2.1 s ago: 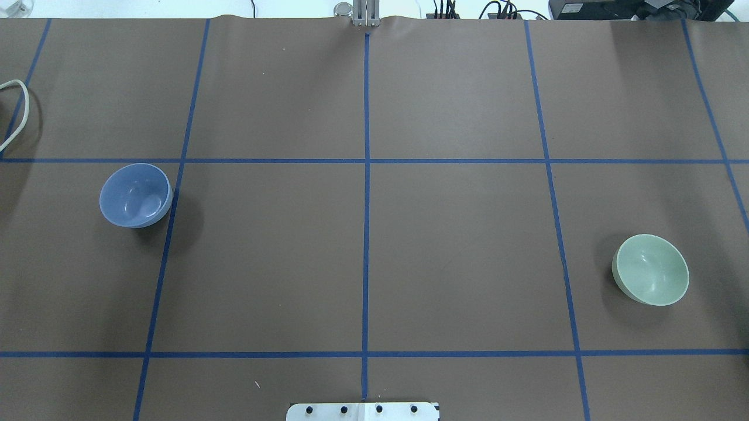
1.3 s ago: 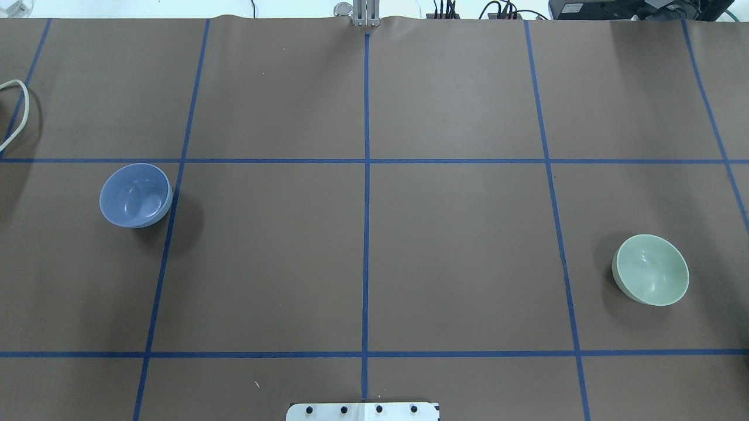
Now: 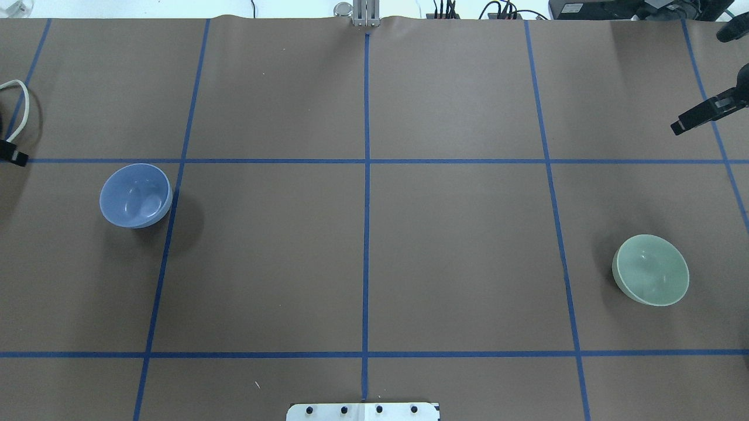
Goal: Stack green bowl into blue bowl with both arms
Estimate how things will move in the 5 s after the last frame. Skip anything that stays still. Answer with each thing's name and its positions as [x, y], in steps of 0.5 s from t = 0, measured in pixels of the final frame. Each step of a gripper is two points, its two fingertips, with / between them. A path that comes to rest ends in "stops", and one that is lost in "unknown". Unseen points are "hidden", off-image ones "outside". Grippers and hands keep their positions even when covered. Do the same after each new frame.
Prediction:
blue bowl: [136, 195] [138, 196] [139, 197] [159, 189] [233, 180] [308, 187] [353, 209] [366, 216] stops
robot's left gripper: outside/[22, 160] [66, 176]/[106, 186] [95, 190]/[119, 197] [126, 191]/[128, 191] [199, 169]/[201, 169] [295, 195]/[297, 195] [332, 216]/[334, 216] [333, 219]/[335, 219] [320, 200]/[352, 199] [242, 148]/[284, 144] [85, 97]/[127, 106]
robot's right gripper: [675, 130]/[714, 114] [663, 134]/[702, 117] [662, 135]/[701, 118] [662, 135]/[701, 118] [661, 135]/[701, 118] [661, 135]/[701, 118] [661, 136]/[700, 119] [660, 135]/[699, 119] [660, 136]/[699, 119] [661, 136]/[700, 119] [669, 154]/[706, 135]

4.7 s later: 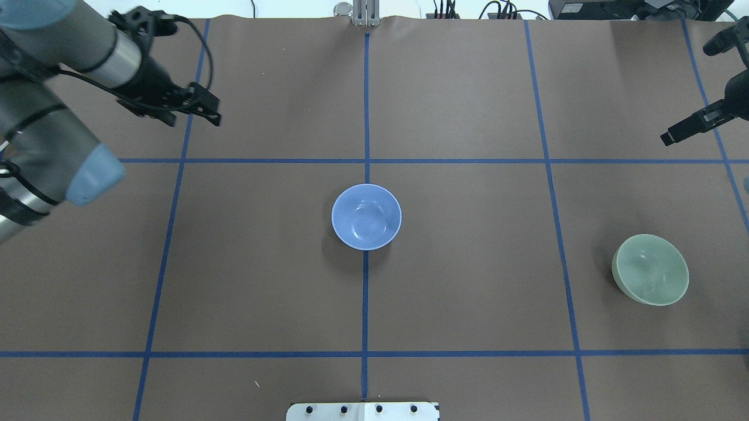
green bowl: [651, 270] [651, 270] [651, 270] [651, 270] [653, 270] [654, 272] [629, 253] [529, 195] [427, 183] [369, 204] [359, 214]
robot's left gripper: [179, 123]/[221, 123] [4, 88]/[46, 104] outside outside outside outside outside outside outside stops
robot's right gripper: [665, 140]/[703, 122] [671, 170]/[705, 150] [671, 214]/[702, 192] [673, 246]/[701, 224] [663, 259]/[683, 246] [674, 260]/[676, 258] [657, 251]/[659, 250] [558, 186]/[560, 187] [445, 182]/[447, 183] [396, 216]/[399, 217] [391, 220]/[393, 221]

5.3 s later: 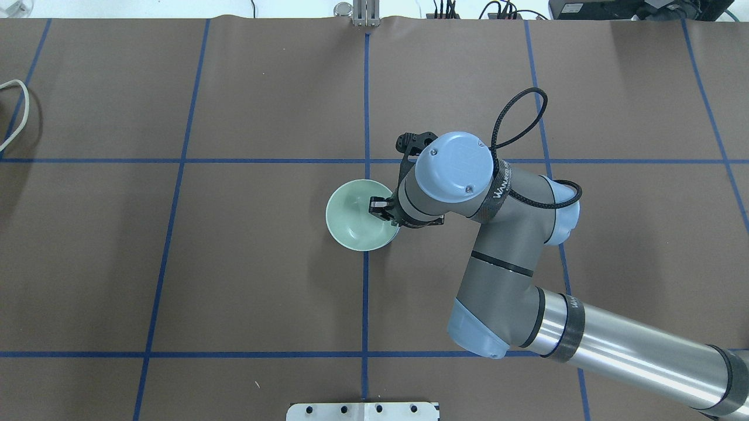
robot's right gripper: [394, 221]/[397, 221] [399, 217]/[401, 218] [398, 215]/[400, 216] [397, 215]/[400, 216] [394, 215]/[403, 216] [387, 197]/[418, 200] [450, 140]/[495, 142] [585, 88]/[632, 85] [738, 96]/outside outside outside

